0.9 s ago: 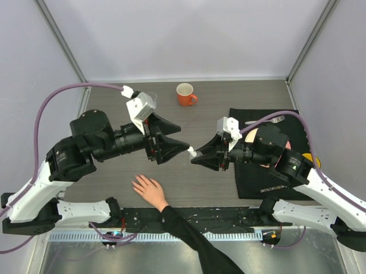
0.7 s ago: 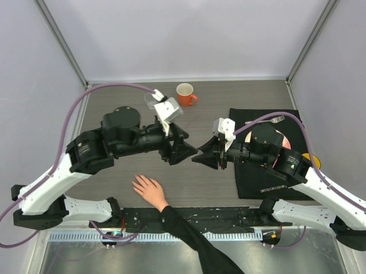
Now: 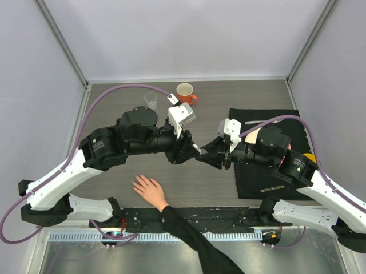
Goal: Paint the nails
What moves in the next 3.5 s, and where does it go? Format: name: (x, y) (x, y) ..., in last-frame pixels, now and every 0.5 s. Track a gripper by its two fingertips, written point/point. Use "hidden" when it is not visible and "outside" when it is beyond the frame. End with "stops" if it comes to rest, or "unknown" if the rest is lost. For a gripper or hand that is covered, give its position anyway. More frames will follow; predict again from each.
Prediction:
clear nail polish bottle with white cap: (200, 150) (199, 148) (197, 145) (194, 147) hidden hidden hidden (193, 156)
robot's left gripper: (195, 146)/(200, 154) (198, 149)/(200, 152) (192, 139)/(195, 142) (191, 146)/(194, 148) (191, 152)/(194, 153) (192, 153)/(195, 154) (187, 153)/(196, 157) (179, 123)/(197, 130)
robot's right gripper: (197, 156)/(198, 150) (197, 156)/(198, 150) (206, 147)/(220, 132) (228, 141)/(245, 133) (230, 142)/(247, 134) (230, 142)/(247, 134) (230, 141)/(247, 134) (246, 125)/(268, 122)

